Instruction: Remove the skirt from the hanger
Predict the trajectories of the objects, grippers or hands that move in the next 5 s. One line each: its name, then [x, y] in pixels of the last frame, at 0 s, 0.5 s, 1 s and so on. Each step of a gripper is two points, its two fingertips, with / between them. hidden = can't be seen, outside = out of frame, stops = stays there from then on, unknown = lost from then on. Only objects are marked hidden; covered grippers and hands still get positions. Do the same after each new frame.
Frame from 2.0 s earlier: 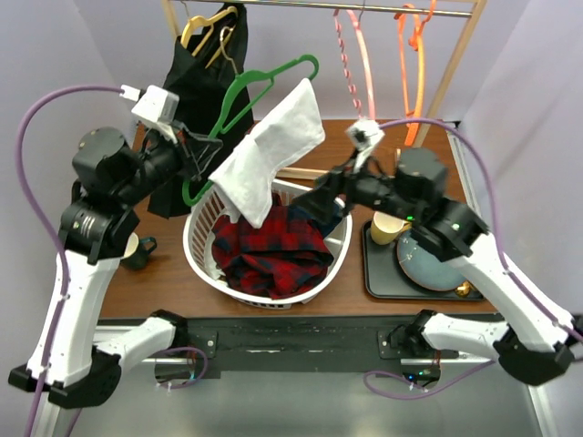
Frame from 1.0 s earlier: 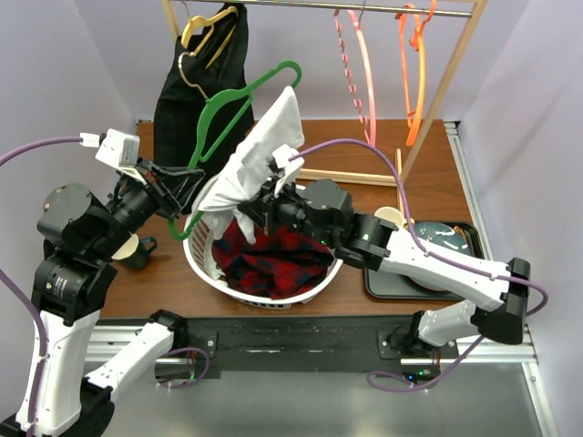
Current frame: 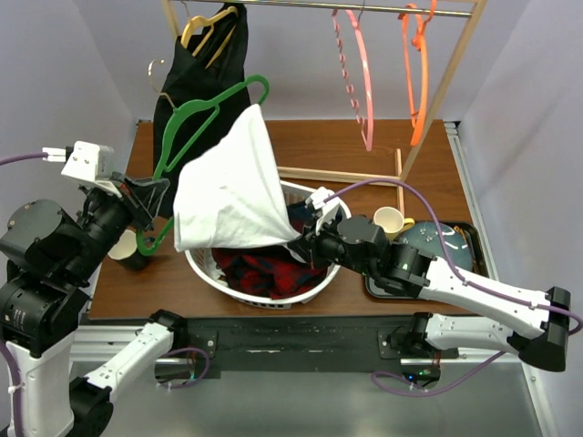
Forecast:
green hanger: [200, 158] [195, 161] [127, 83] [150, 92] [189, 112] [227, 103] [254, 73] [277, 54] [279, 64] [276, 69] [273, 69]
white skirt: [232, 191] [231, 189] [261, 237] stops
robot's left gripper: [163, 174]/[164, 174] [158, 174]/[159, 174] [110, 136]/[111, 136] [121, 138]/[121, 138] [167, 147]/[167, 147] [203, 136]/[204, 136] [232, 94]/[233, 94] [258, 76]/[258, 76] [247, 88]/[272, 99] [208, 81]/[242, 93] [153, 52]/[195, 59]
robot's right gripper: [289, 244]/[289, 244] [291, 254]/[291, 254] [303, 266]/[303, 266] [295, 270]/[312, 254] [258, 236]/[274, 225] [261, 247]/[279, 235] [272, 241]/[296, 221] [272, 246]/[294, 225] [272, 248]/[293, 226] stops

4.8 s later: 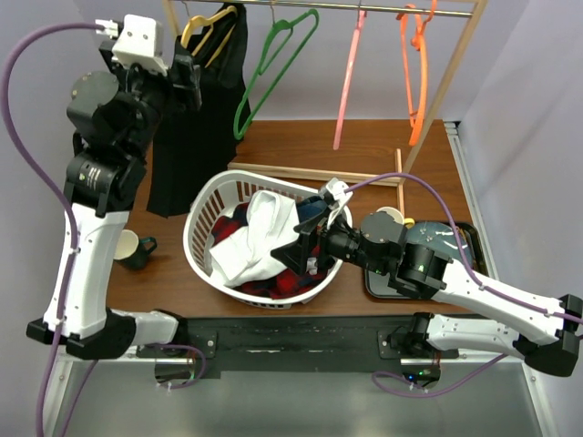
green hanger: [273, 68] [272, 69] [271, 68] [274, 69] [278, 71] [270, 69] [267, 70] [271, 69] [269, 79] stops
black pleated skirt: [200, 114] [201, 115] [201, 111] [206, 112] [212, 113] [209, 108] [209, 108] [193, 120] [171, 149] [180, 150] [189, 172]
yellow hanger: [206, 44] [206, 44] [207, 42] [206, 42] [213, 43] [209, 34] [205, 29] [184, 41] [155, 75] [171, 74] [193, 102]
robot's left gripper: [155, 57]/[197, 64] [154, 74]/[189, 78] [173, 81]/[202, 86] [187, 84]/[202, 88] [195, 84]/[196, 85] [191, 75]/[193, 75] [187, 76]/[189, 76] [165, 92]/[167, 92] [138, 128]/[140, 129] [151, 123]/[153, 123] [164, 148]/[166, 149]
robot's right gripper: [271, 251]/[292, 229] [273, 253]/[294, 231] [275, 254]/[296, 232] [275, 254]/[296, 232] [275, 254]/[296, 232] [275, 254]/[296, 232] [275, 254]/[296, 232] [278, 249]/[298, 226] [275, 234]/[296, 207] [273, 233]/[293, 206] [277, 233]/[298, 205]

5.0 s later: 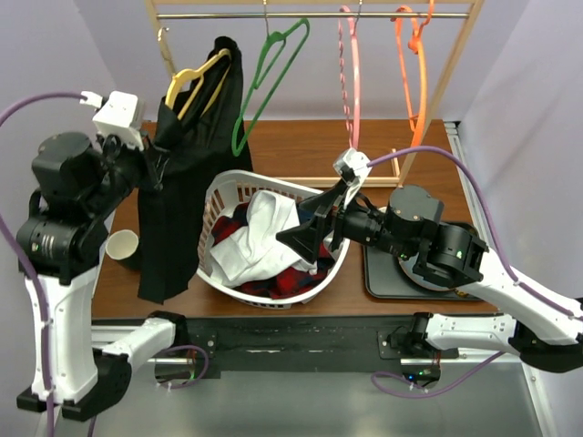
black pleated skirt: [189, 173] [171, 173] [173, 151] [236, 163] [270, 238] [283, 262] [277, 259] [273, 249] [271, 241] [270, 239] [267, 233]
yellow hanger: [193, 103] [161, 107] [157, 82] [192, 94] [275, 178] [297, 211] [297, 205] [291, 196] [287, 190] [284, 188] [282, 184]
robot's left gripper: [164, 148]/[166, 149] [138, 167]/[140, 168] [127, 159]/[129, 160] [132, 188]/[134, 190] [215, 224]/[216, 226] [227, 243]/[227, 245] [227, 235]/[227, 237] [219, 233]/[219, 235] [216, 230]/[217, 232] [213, 227]/[214, 229] [209, 229]/[209, 231]
robot's right gripper: [277, 233]/[298, 205] [276, 232]/[298, 204] [290, 187]/[311, 151] [371, 185]/[384, 133] [378, 203]/[395, 150] [261, 199]/[278, 153] [274, 198]/[296, 157] [363, 162]/[394, 144] [376, 153]/[385, 149] [388, 147]/[388, 147] [387, 131]/[388, 131]

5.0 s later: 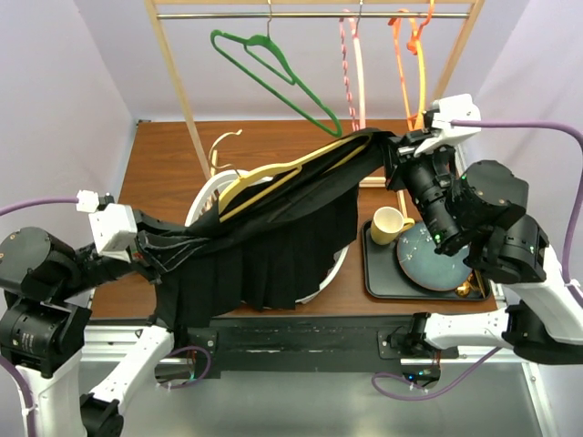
black pleated skirt: [267, 233] [258, 237] [245, 237] [235, 232] [232, 238] [233, 243] [236, 246] [237, 244] [238, 245] [239, 239] [251, 194]
yellow hanger: [281, 184] [272, 185] [253, 143] [238, 93] [243, 101] [249, 115] [250, 115] [261, 99] [276, 74] [310, 44] [383, 56]
robot's left gripper: [209, 229]/[209, 231] [196, 231]/[197, 233] [182, 211]/[183, 214] [181, 164]/[182, 166] [205, 172]/[206, 174] [205, 182]/[206, 183] [206, 185]/[207, 186] [206, 184]/[215, 195] [213, 191]/[220, 200] [220, 203]/[220, 203] [218, 161]/[218, 161]
robot's right gripper: [387, 131]/[388, 131] [377, 131]/[377, 131] [361, 163]/[361, 163] [304, 199]/[307, 196] [324, 188]/[345, 165] [229, 146]/[248, 136] [219, 138]/[219, 138] [226, 116]/[226, 116] [240, 93]/[240, 93] [267, 61]/[267, 61] [336, 50]/[336, 50]

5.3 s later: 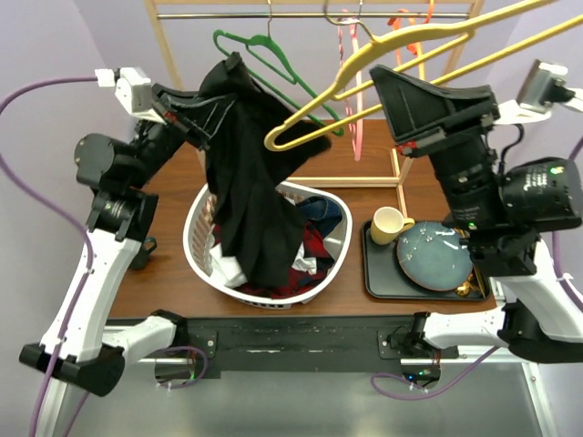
white skirt: [260, 239] [260, 244] [261, 249] [261, 249] [261, 249] [262, 250] stops
black pleated skirt: [257, 168] [262, 206] [252, 212] [248, 212] [248, 212] [246, 222] [243, 232] stops
yellow hanger: [424, 62] [445, 73] [436, 79] [442, 85] [442, 88] [439, 94] [424, 101] [383, 111] [337, 121] [304, 129] [258, 132]
robot's left gripper: [233, 90]/[233, 90] [243, 216]/[243, 216] [221, 226]/[242, 223] [217, 152]/[243, 156] [259, 160]/[277, 167] [258, 181]/[258, 181] [265, 249]/[265, 249] [229, 190]/[259, 197] [204, 176]/[236, 199] [242, 191]/[247, 199] [209, 200]/[209, 201]
robot's right gripper: [379, 63]/[379, 63] [394, 74]/[394, 74] [374, 83]/[374, 83] [391, 86]/[391, 86] [388, 91]/[388, 91] [389, 94]/[389, 94] [356, 115]/[356, 115] [335, 122]/[335, 122] [299, 132]/[299, 132] [273, 139]/[273, 139] [290, 139]/[308, 137]

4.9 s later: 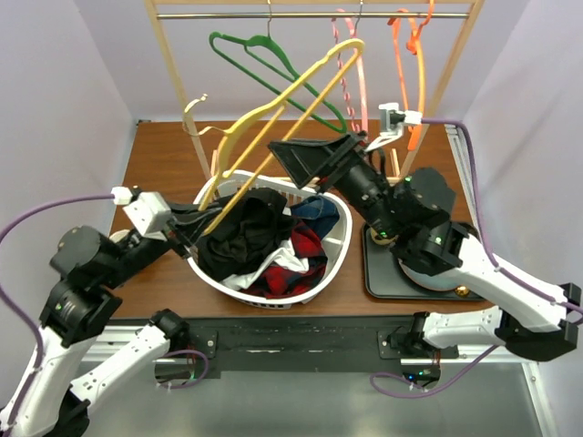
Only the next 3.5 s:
green hanger: [277, 76] [276, 76] [276, 76] [274, 78] [270, 80] stops
yellow hanger: [273, 136] [211, 127] [205, 120] [211, 77] [207, 61] [213, 69] [212, 82] [211, 82]
robot's left gripper: [220, 203]/[221, 203] [184, 198]/[184, 198] [189, 179]/[189, 180] [205, 137]/[206, 137] [199, 116]/[199, 116] [198, 124]/[212, 125] [175, 139]/[212, 142] [184, 166]/[218, 181]
robot's right gripper: [273, 140]/[290, 138] [351, 134]/[364, 134] [355, 140]/[372, 141] [381, 143]/[395, 142] [386, 147]/[402, 147] [379, 151]/[398, 150] [346, 163]/[377, 159] [327, 201]/[360, 190]

